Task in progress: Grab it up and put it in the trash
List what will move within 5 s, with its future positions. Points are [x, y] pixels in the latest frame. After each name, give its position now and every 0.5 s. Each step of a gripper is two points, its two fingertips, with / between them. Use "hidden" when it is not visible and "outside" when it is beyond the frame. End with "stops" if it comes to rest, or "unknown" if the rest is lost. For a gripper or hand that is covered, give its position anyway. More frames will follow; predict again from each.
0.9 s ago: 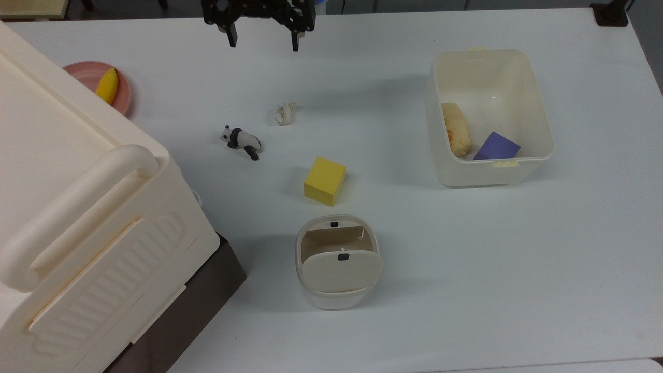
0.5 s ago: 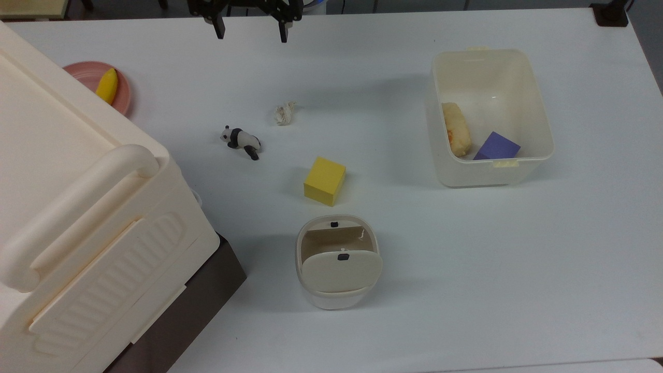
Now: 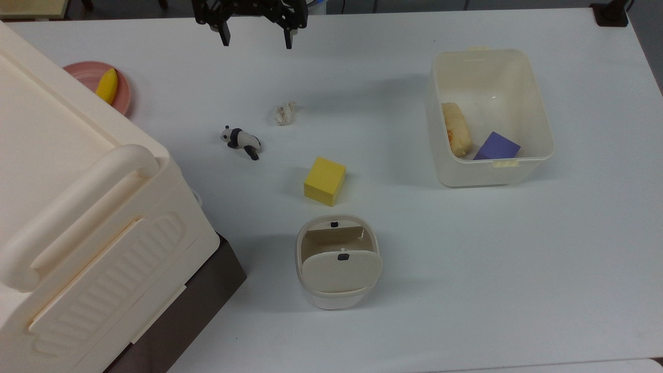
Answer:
crumpled white paper: [285, 113] [285, 113] [285, 113] [285, 113] [285, 113] [285, 113] [290, 118] [292, 123] [311, 134] [319, 150] [333, 207]
gripper: [230, 43]/[287, 45] [241, 43]/[296, 44] [253, 69]/[304, 72] [272, 87]/[313, 94] [272, 103]/[310, 113] [274, 106]/[311, 117] [285, 119]/[302, 124] [292, 126]/[298, 128] [311, 141]/[318, 142] [313, 151]/[322, 150] [327, 230]/[336, 228]

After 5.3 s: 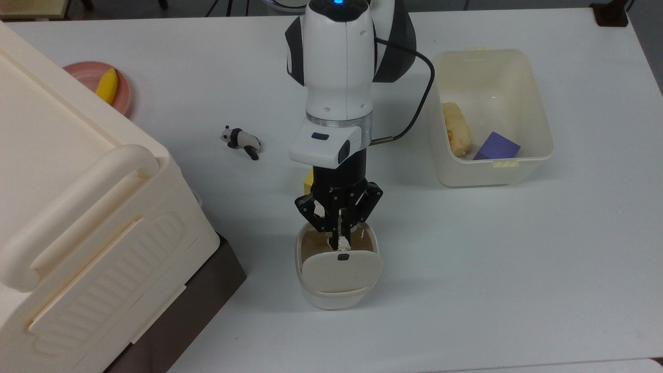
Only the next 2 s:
gripper: [336, 247]/[345, 245] [312, 246]/[359, 235] [271, 153]/[330, 146] [262, 61]/[320, 65] [262, 40]/[319, 42]

